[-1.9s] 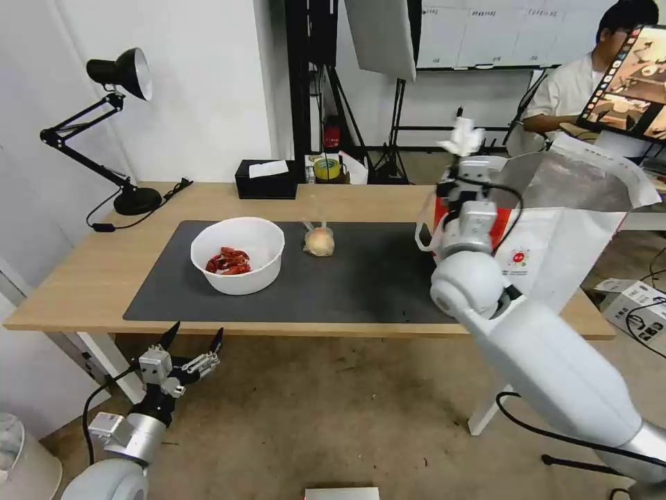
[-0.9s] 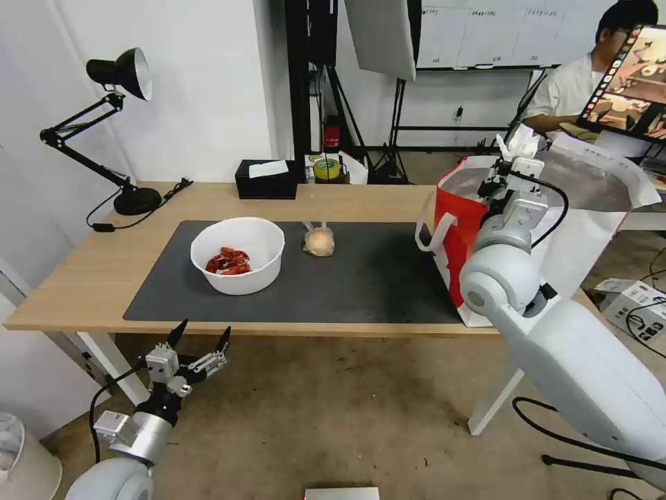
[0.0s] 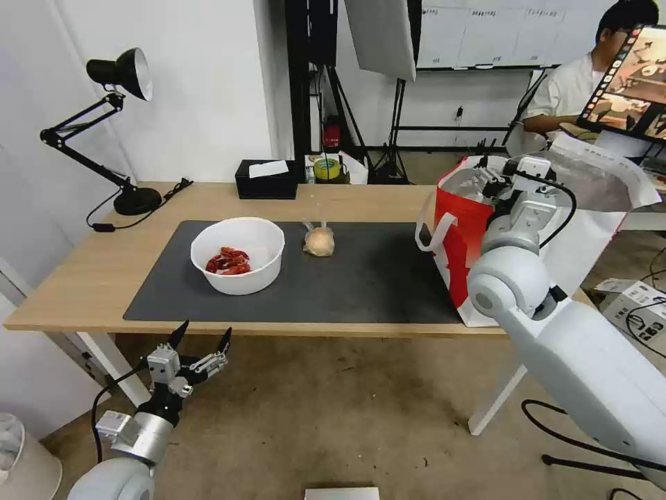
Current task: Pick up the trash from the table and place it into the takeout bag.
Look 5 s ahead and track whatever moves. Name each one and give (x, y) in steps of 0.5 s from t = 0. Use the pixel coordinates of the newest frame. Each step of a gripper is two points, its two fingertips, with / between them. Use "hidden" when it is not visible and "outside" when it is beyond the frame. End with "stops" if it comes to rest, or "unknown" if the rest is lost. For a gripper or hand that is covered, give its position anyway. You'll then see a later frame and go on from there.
robot's left gripper: (187, 324)/(231, 330) (185, 319)/(230, 326) (183, 320)/(229, 327) (180, 330)/(226, 337) (175, 341)/(221, 347) (175, 338)/(222, 344) (167, 339)/(214, 343) (162, 340)/(209, 344) stops
robot's right gripper: (546, 163)/(487, 152) (461, 176)/(409, 181) (443, 258)/(398, 277) (459, 332)/(413, 350) (445, 337)/(401, 354) (415, 249)/(373, 267) (357, 224)/(321, 235) (337, 225)/(305, 235) (329, 233)/(297, 244) (330, 238)/(303, 248) (328, 236)/(318, 240)

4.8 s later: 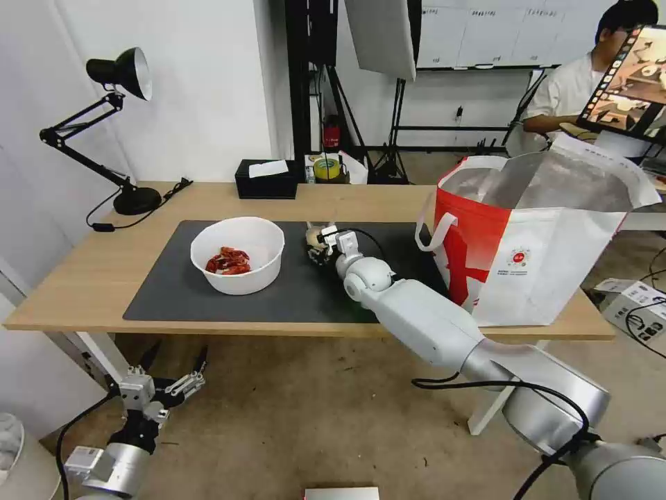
bun in clear plastic wrap: (318, 237) (327, 229) (386, 183) (493, 168) (555, 160) (548, 163) hidden hidden hidden hidden hidden
robot's left gripper: (159, 343)/(207, 348) (163, 343)/(211, 348) (163, 344)/(213, 350) (187, 346)/(234, 354) (196, 346)/(243, 356) (197, 347)/(244, 357) (197, 347)/(244, 357) (196, 344)/(244, 354) (191, 345)/(240, 355) (191, 348)/(239, 358) (194, 350)/(242, 361)
robot's right gripper: (328, 239)/(311, 246) (332, 222)/(329, 223) (395, 182)/(391, 183) (532, 147)/(527, 147) (555, 171)/(550, 171) (562, 168)/(529, 165) (575, 171)/(512, 166) (502, 169)/(445, 180) (444, 243)/(401, 273) (466, 323)/(425, 343) (470, 329)/(426, 345)

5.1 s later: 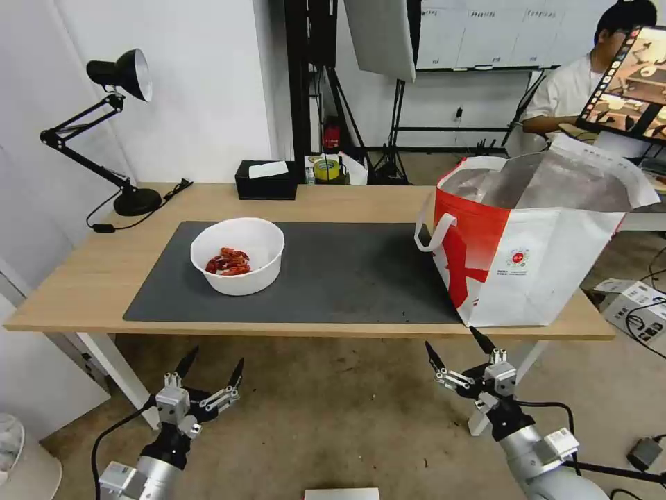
white bowl with crayfish shells: (238, 255) (238, 255) (238, 255) (238, 255) (238, 255) (239, 256) (239, 256) (242, 258) (261, 247) (297, 215) (393, 130)
robot's left gripper: (195, 350)/(243, 360) (189, 332)/(236, 340) (164, 259)/(211, 264) (158, 238)/(200, 235) (180, 251)/(217, 246) (175, 261)/(214, 253) (190, 261)/(218, 253) (206, 260)/(212, 259) (216, 257)/(216, 257) (261, 202)/(262, 202) (345, 121)/(346, 121)

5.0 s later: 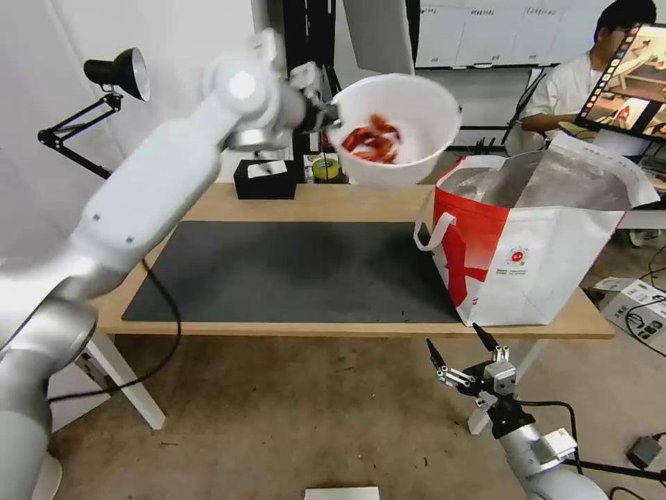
white bowl with crayfish shells: (393, 130) (464, 136) (505, 140) (520, 160) (532, 182) hidden hidden hidden hidden hidden hidden
robot's left gripper: (345, 121)/(346, 121) (412, 130)/(412, 129) (443, 132)/(443, 132) (471, 141)/(472, 141) (479, 173)/(494, 175) (473, 182)/(518, 189) (445, 126)/(499, 138) (364, 171)/(404, 187) (294, 205)/(332, 220) (232, 246)/(272, 257) (171, 269)/(217, 277)

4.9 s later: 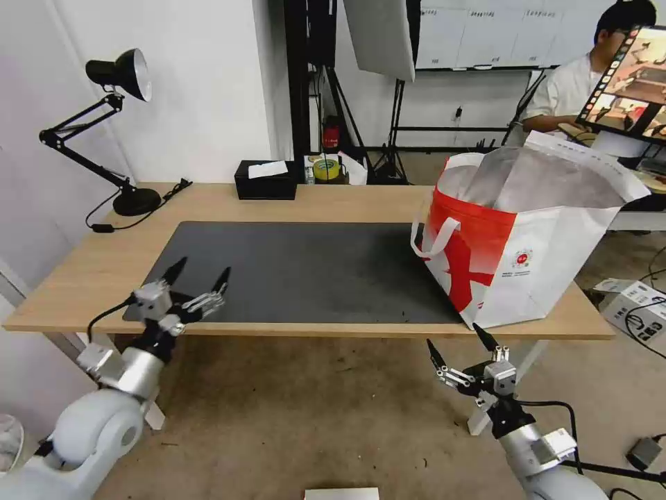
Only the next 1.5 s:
robot's left gripper: (183, 261)/(228, 270) (125, 302)/(177, 304) (109, 336)/(162, 334) (119, 344)/(171, 341)

